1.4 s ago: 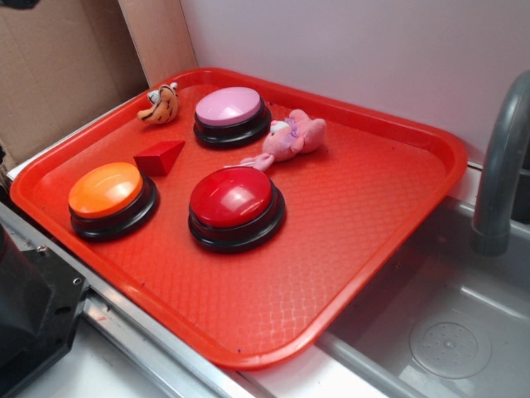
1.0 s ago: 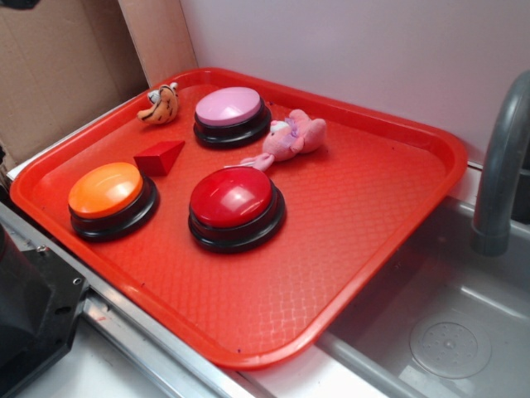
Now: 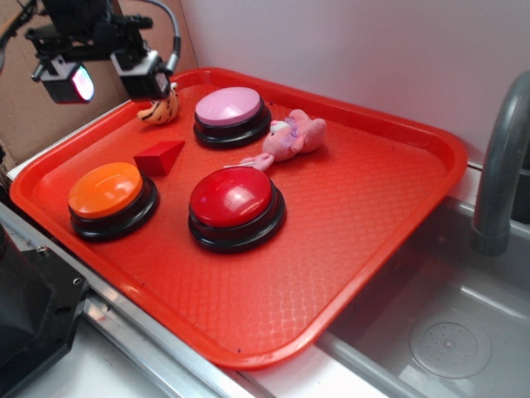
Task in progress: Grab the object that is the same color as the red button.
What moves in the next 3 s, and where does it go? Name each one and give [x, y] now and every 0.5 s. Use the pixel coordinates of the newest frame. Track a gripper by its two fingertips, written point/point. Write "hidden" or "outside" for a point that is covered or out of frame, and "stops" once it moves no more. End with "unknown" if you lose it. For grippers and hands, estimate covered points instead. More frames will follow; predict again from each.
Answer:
red triangular block: [158, 158] [158, 158] [158, 158] [157, 158] [159, 119] [162, 69] [163, 39]
robot's right gripper: [91, 103]/[152, 99] [120, 130]/[176, 130] [128, 156]/[181, 154] [132, 166]/[182, 163] [137, 167]/[175, 165] [150, 103]/[190, 104] [161, 14]/[203, 11]

